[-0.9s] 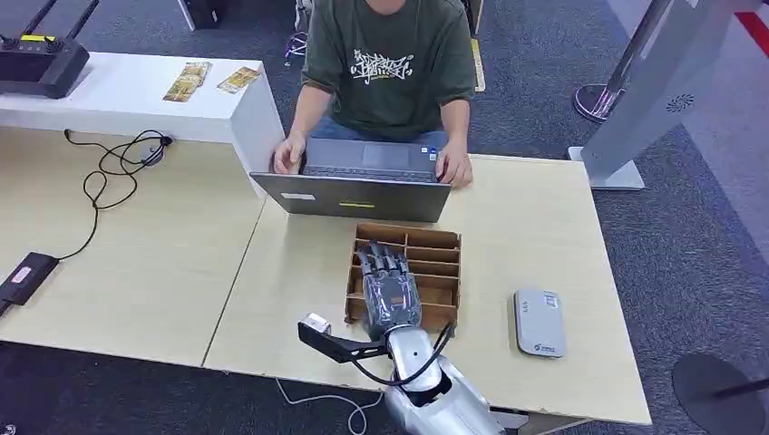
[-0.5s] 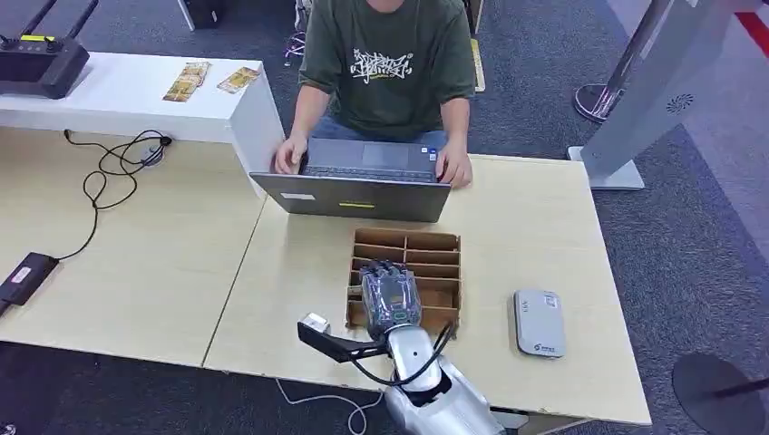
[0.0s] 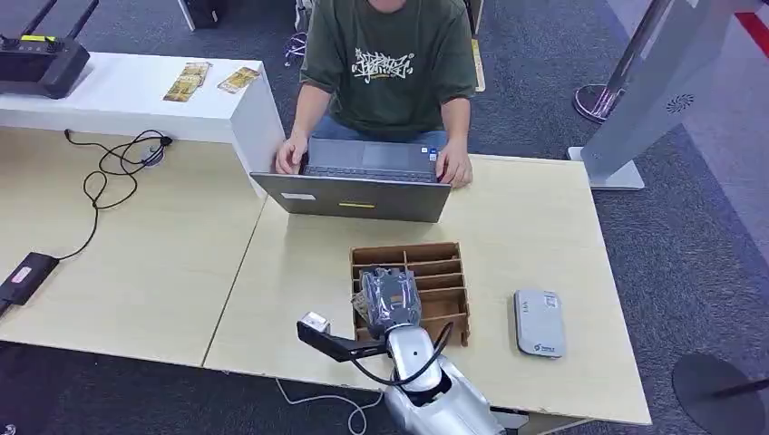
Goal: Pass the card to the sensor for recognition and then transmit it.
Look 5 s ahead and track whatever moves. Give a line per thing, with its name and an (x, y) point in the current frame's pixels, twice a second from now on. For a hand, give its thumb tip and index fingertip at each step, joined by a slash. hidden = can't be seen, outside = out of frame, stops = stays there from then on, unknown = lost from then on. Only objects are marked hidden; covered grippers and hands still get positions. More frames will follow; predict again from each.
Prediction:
yellow printed card: (367, 304) (367, 303) (405, 283) (457, 267) (462, 222) (467, 180) (470, 142) (474, 103) (474, 86) (352, 58) (259, 74)
robot hand: (369, 300)/(367, 282) (369, 299)/(368, 280) (406, 281)/(404, 264) (458, 266)/(454, 251) (471, 217)/(473, 204) (479, 174)/(485, 160) (480, 138)/(486, 122) (481, 101)/(487, 84) (480, 87)/(487, 67) (486, 99)/(521, 46) (514, 150)/(597, 100)
human hand on the right: (439, 172)/(443, 183) (439, 172)/(443, 183) (439, 172)/(443, 183) (439, 172)/(443, 183) (448, 163)/(446, 174) (455, 147)/(452, 159) (461, 122)/(463, 132) (467, 97)/(473, 106) (468, 84)/(476, 92) (363, 69)/(354, 73) (277, 68)/(266, 79)

